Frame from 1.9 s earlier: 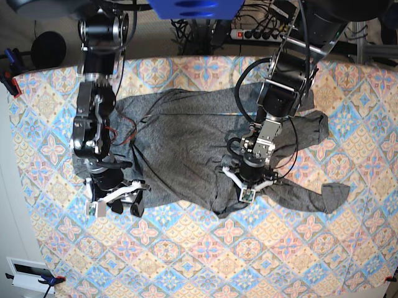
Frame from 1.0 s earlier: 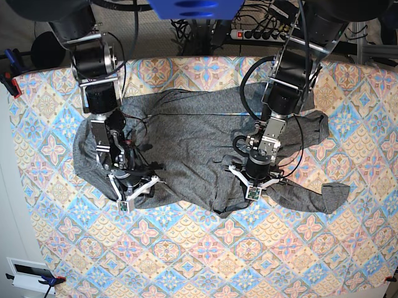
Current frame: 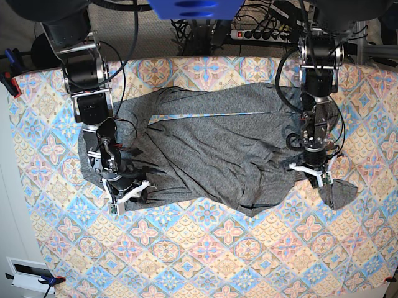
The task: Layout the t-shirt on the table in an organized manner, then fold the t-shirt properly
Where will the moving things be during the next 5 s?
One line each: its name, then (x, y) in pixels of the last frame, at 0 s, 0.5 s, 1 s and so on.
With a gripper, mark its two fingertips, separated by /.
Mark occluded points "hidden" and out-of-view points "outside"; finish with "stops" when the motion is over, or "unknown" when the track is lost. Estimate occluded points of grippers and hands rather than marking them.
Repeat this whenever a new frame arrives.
robot's left gripper: (316, 181)/(316, 181) (332, 170)/(324, 173) (330, 171)/(313, 181) (329, 165)/(313, 173) (332, 157)/(318, 168) (327, 159)/(314, 170) (336, 171)/(323, 183) (337, 169)/(325, 182) (331, 179)/(322, 188) (326, 180)/(325, 181) (323, 180)/(323, 180)
robot's right gripper: (142, 188)/(136, 187) (142, 188)/(135, 187) (142, 189)/(135, 187) (142, 189)/(135, 188) (147, 183)/(140, 183) (163, 187)/(154, 188) (184, 154)/(176, 156) (231, 128)/(224, 134) (240, 121)/(232, 127) (237, 127)/(229, 133) (242, 145)/(234, 148)

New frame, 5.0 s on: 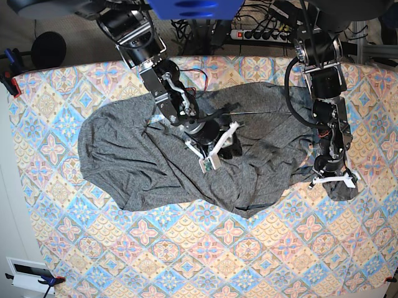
grey long-sleeved t-shirt: (208, 147) (208, 147) (204, 149) (199, 151) (198, 154) stops
robot's left gripper: (323, 180)/(323, 180) (321, 178)/(320, 178) (295, 195)/(294, 195) (271, 251)/(270, 251) (311, 290)/(310, 290) outside outside (244, 228)/(225, 236) (275, 238)/(262, 245) (271, 220)/(259, 226) (277, 239)/(260, 246)
robot's right gripper: (242, 145)/(234, 148) (250, 145)/(243, 147) (261, 136)/(253, 139) (261, 133)/(254, 136) (261, 132)/(254, 135) (261, 131)/(254, 134) (261, 131)/(254, 134) (261, 131)/(254, 134) (261, 131)/(254, 134) (262, 129)/(255, 132) (261, 127)/(254, 131)

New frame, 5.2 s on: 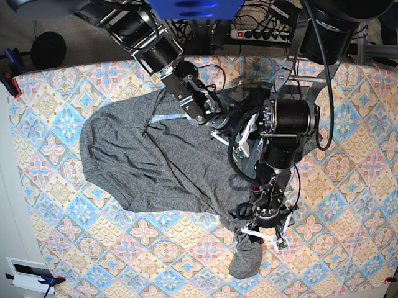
robot's left gripper: (275, 234)/(258, 241) (282, 214)/(266, 221) (263, 218)/(248, 224) (261, 220)/(247, 227) (259, 243)/(259, 243) (272, 248)/(253, 256) (328, 173)/(316, 181) (333, 104)/(325, 117) (310, 120)/(290, 125) (304, 126)/(287, 127) (301, 126)/(297, 127)
robot's right gripper: (259, 124)/(254, 126) (257, 113)/(256, 113) (257, 113)/(256, 113) (258, 112)/(257, 112) (258, 112)/(257, 112) (270, 124)/(260, 129) (185, 171)/(169, 172) (162, 154)/(147, 153) stops

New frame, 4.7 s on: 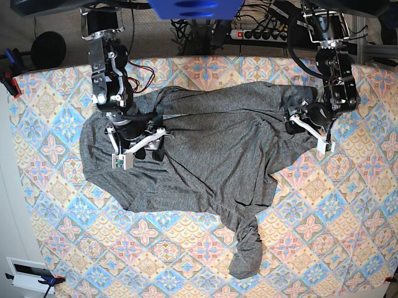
grey long-sleeved t-shirt: (197, 157) (198, 156) (203, 157) (205, 158) (206, 157) (206, 156) (206, 156) (206, 156) (206, 156) (206, 156) (214, 157)
robot's left gripper: (304, 124)/(288, 126) (302, 123)/(302, 124) (344, 123)/(344, 124) (355, 105)/(353, 114) (357, 114)/(351, 124) (313, 153)/(301, 159) (282, 187)/(263, 194) (272, 198)/(255, 202) (269, 197)/(269, 197) (270, 196)/(269, 196) (305, 194)/(305, 194)
robot's right gripper: (162, 154)/(147, 153) (166, 138)/(152, 137) (158, 146)/(153, 146) (158, 146)/(153, 146) (158, 142)/(152, 141) (160, 144)/(154, 144) (160, 143)/(154, 142) (160, 143)/(154, 143) (157, 180)/(151, 179) (161, 184)/(153, 182) (164, 192)/(156, 190)

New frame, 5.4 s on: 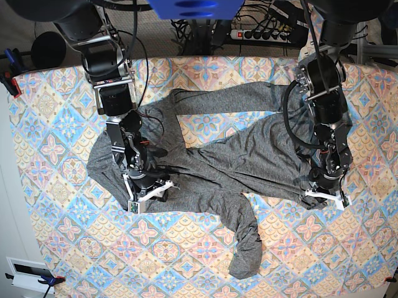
grey long-sleeved t-shirt: (221, 158) (221, 158) (225, 163) (210, 189) (202, 185) (212, 174) (224, 168) stops
robot's left gripper: (318, 198)/(317, 198) (317, 199)/(317, 199) (306, 229)/(305, 229) outside (258, 262)/(257, 262) (335, 156)/(335, 156) (371, 137)/(370, 137) (353, 125)/(338, 125) (341, 139)/(327, 141) (274, 185)/(273, 185) (299, 188)/(299, 188)
robot's right gripper: (164, 192)/(156, 190) (163, 193)/(155, 191) (157, 202)/(149, 199) (134, 203)/(126, 201) (125, 195)/(118, 192) (123, 196)/(116, 192) (122, 189)/(115, 186) (121, 180)/(113, 178) (85, 164)/(77, 161) (122, 158)/(120, 158) (126, 156)/(126, 156)

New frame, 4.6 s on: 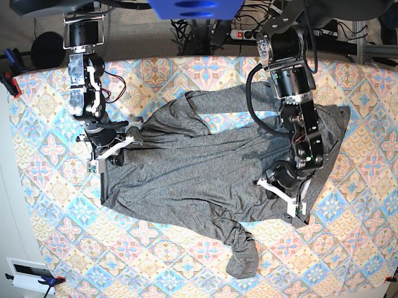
grey long-sleeved t-shirt: (225, 166) (224, 165) (223, 165) (219, 163) (215, 162) stops
robot's left gripper: (270, 191)/(269, 192) (305, 186)/(304, 186) (323, 181)/(323, 181) (333, 175)/(333, 175) (336, 171)/(336, 171) (359, 180)/(350, 184) (349, 156)/(331, 148) (347, 131)/(332, 119) (336, 126)/(323, 113) stops
robot's right gripper: (122, 159)/(122, 159) (129, 150)/(129, 150) (124, 145)/(123, 145) (95, 142)/(95, 142) (90, 136)/(90, 136) (56, 152)/(47, 150) (90, 120)/(83, 115) (92, 101)/(86, 95) (106, 125)/(104, 118) (106, 126)/(104, 119) (87, 120)/(85, 113)

